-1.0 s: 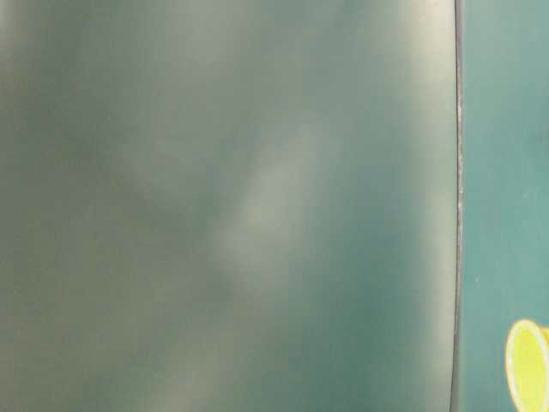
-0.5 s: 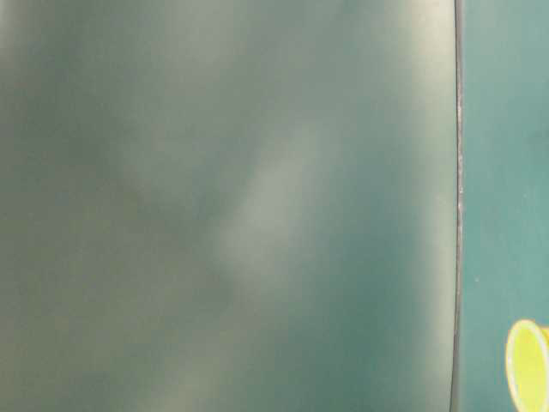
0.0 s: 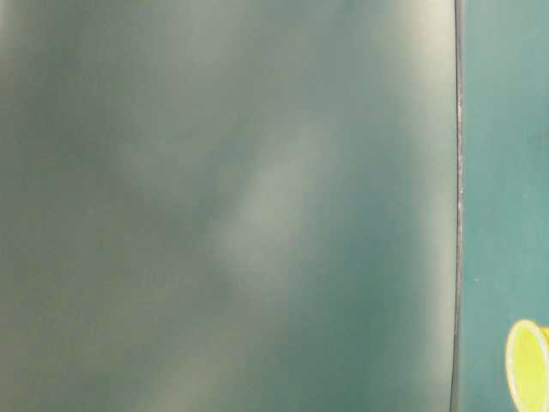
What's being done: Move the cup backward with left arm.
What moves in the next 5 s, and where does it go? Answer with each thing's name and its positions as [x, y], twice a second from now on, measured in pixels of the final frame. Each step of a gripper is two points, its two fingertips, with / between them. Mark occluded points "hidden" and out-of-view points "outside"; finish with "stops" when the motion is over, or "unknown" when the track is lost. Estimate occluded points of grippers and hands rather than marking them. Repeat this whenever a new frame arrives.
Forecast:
yellow-orange plastic cup: [532, 367] [532, 367] [532, 367] [532, 367] [532, 366] [533, 362] [533, 356] [531, 348] [527, 340] [506, 327] [477, 320]
black and white robot gripper: outside outside outside outside outside [547, 407]/[545, 368] [547, 393]/[542, 350] [547, 374]/[538, 338] [547, 348]/[527, 328] [529, 311]/[500, 317] [495, 295]/[471, 309]

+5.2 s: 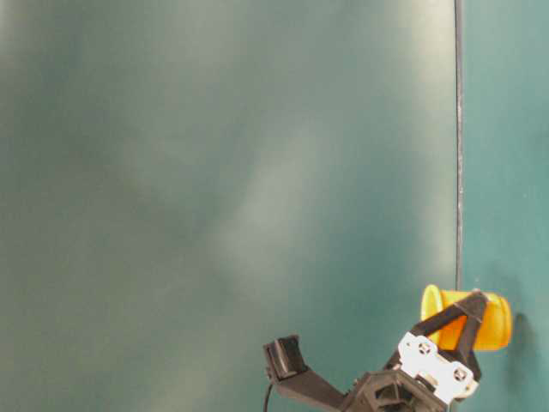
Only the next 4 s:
yellow-orange plastic cup: [466, 319] [448, 319] [432, 316] [426, 309] stops
black and white robot gripper: [480, 294]/[461, 307] [459, 295]/[444, 305] [442, 291]/[428, 301] [436, 285]/[423, 295] stops

